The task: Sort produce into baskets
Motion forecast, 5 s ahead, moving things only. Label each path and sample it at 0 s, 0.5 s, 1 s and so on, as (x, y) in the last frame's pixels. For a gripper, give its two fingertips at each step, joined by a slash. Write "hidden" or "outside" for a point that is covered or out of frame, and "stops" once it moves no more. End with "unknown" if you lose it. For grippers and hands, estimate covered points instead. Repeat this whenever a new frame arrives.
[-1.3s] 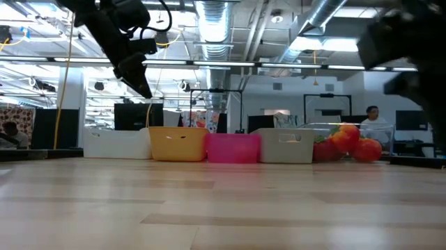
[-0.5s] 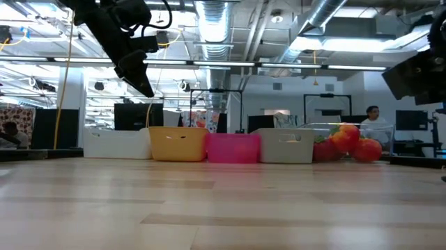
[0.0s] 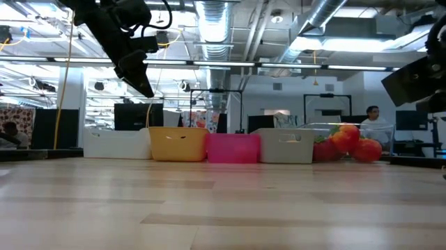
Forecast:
green pea pod: hidden hidden hidden (175, 35) (174, 33) (177, 38) (179, 43) (172, 28) (173, 30) (173, 31) (167, 38)
robot's left gripper: (150, 97)/(152, 97) (160, 91)/(160, 88) (182, 48)/(176, 39) (182, 29)/(173, 19) (181, 21)/(174, 11) (180, 21)/(174, 12) (180, 21)/(174, 12) (180, 22)/(174, 13) (178, 22)/(177, 20) (178, 22)/(177, 21) (170, 26)/(170, 25)
robot's right gripper: outside outside (264, 118)/(265, 119) (178, 51)/(181, 54) (176, 47)/(178, 50) (177, 50)/(179, 52) (183, 59)/(185, 61) (174, 42)/(176, 45) (174, 43)/(177, 45) (171, 39)/(178, 46) outside/(228, 10)

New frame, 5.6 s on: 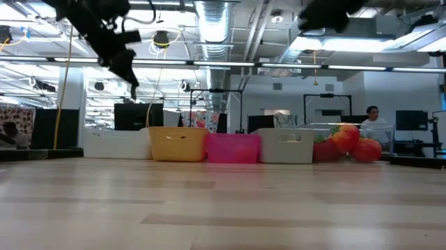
green pea pod: (134, 90) (140, 117) hidden hidden hidden hidden hidden hidden hidden hidden hidden
robot's left gripper: (137, 84)/(138, 84) (144, 111)/(144, 111) (152, 104)/(155, 106) (135, 77)/(135, 77) (111, 59)/(111, 59) (121, 63)/(121, 63) (124, 66)/(124, 66) (123, 71)/(123, 71) stops
robot's right gripper: (298, 16)/(298, 27) (326, 51)/(324, 62) (339, 58)/(336, 69) (346, 64)/(343, 73) (344, 76)/(344, 76) (345, 75)/(344, 76) (338, 83)/(338, 84) (339, 91)/(339, 92) (342, 83)/(342, 84) (349, 69)/(349, 69) (356, 67)/(355, 68)

